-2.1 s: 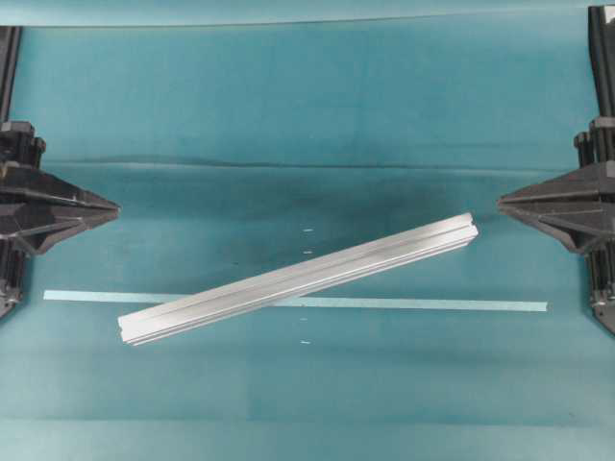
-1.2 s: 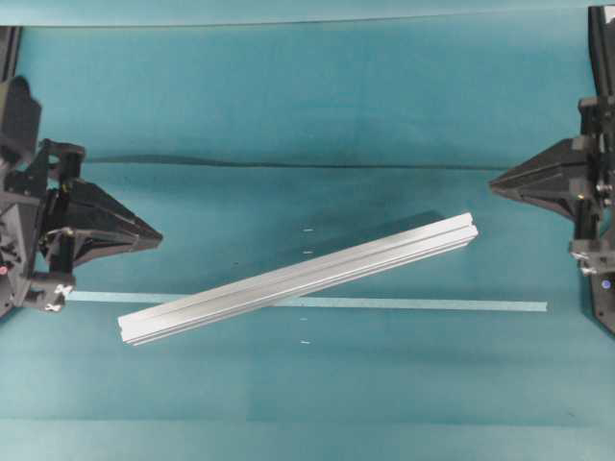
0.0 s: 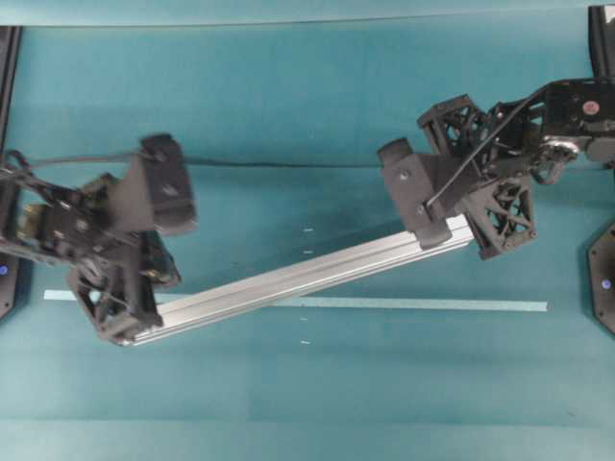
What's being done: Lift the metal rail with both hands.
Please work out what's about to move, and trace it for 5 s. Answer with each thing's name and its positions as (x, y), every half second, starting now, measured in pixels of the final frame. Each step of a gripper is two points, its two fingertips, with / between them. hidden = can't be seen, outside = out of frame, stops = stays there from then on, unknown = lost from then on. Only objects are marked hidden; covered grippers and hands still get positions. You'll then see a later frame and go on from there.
silver metal rail: (298, 279) (298, 279) (298, 279) (298, 279) (298, 279) (298, 279) (298, 278) (298, 278) (298, 278) (297, 271) (295, 255)
robot's left gripper: (198, 279)/(198, 281) (199, 260)/(208, 311) (200, 254)/(211, 322) (213, 265)/(224, 330) (216, 276)/(230, 336) (212, 281)/(225, 338) (215, 284)/(227, 340) (220, 303)/(224, 324) (220, 303)/(224, 324) (211, 295)/(215, 316) (189, 267)/(193, 291)
robot's right gripper: (428, 210)/(428, 209) (427, 221)/(422, 213) (431, 247)/(406, 185) (429, 259)/(403, 200) (422, 271)/(396, 215) (415, 277)/(392, 223) (416, 277)/(393, 224) (411, 264)/(400, 239) (412, 264)/(401, 239) (422, 266)/(412, 241) (433, 255)/(425, 229)

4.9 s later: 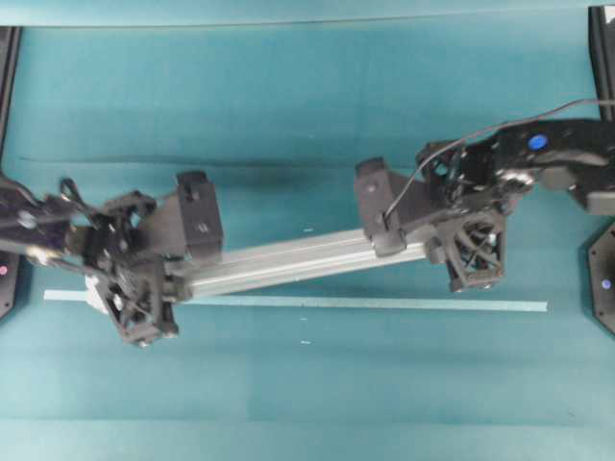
silver metal rail: (295, 261) (296, 231) (300, 216) (302, 196) (304, 203) (308, 228) (313, 253) (308, 268) (306, 277) stops
robot's left gripper: (191, 275)/(195, 299) (187, 232)/(189, 258) (196, 208)/(195, 236) (184, 182)/(184, 212) (188, 180)/(188, 210) (217, 214)/(217, 241) (228, 238)/(228, 261) (226, 256)/(227, 278) (227, 264)/(228, 286) (227, 266)/(229, 287) (229, 271)/(230, 292)
robot's right gripper: (430, 258)/(422, 232) (443, 246)/(438, 218) (453, 245)/(450, 214) (467, 232)/(465, 198) (469, 233)/(467, 199) (455, 265)/(455, 235) (435, 282)/(435, 256) (424, 298)/(423, 273) (416, 301)/(414, 277) stops

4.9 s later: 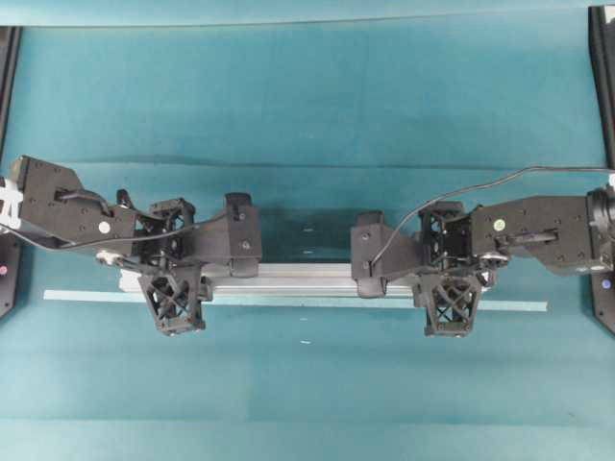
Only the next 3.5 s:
robot's left gripper: (228, 270)/(229, 291) (232, 271)/(233, 292) (235, 262)/(235, 302) (238, 251)/(236, 310) (242, 242)/(239, 304) (232, 228)/(229, 294) (216, 210)/(211, 282) (185, 186)/(180, 263)
robot's right gripper: (414, 300)/(412, 276) (411, 302)/(410, 278) (410, 320)/(410, 276) (408, 330)/(408, 272) (404, 299)/(405, 241) (396, 277)/(398, 213) (403, 259)/(407, 190) (442, 248)/(445, 174)

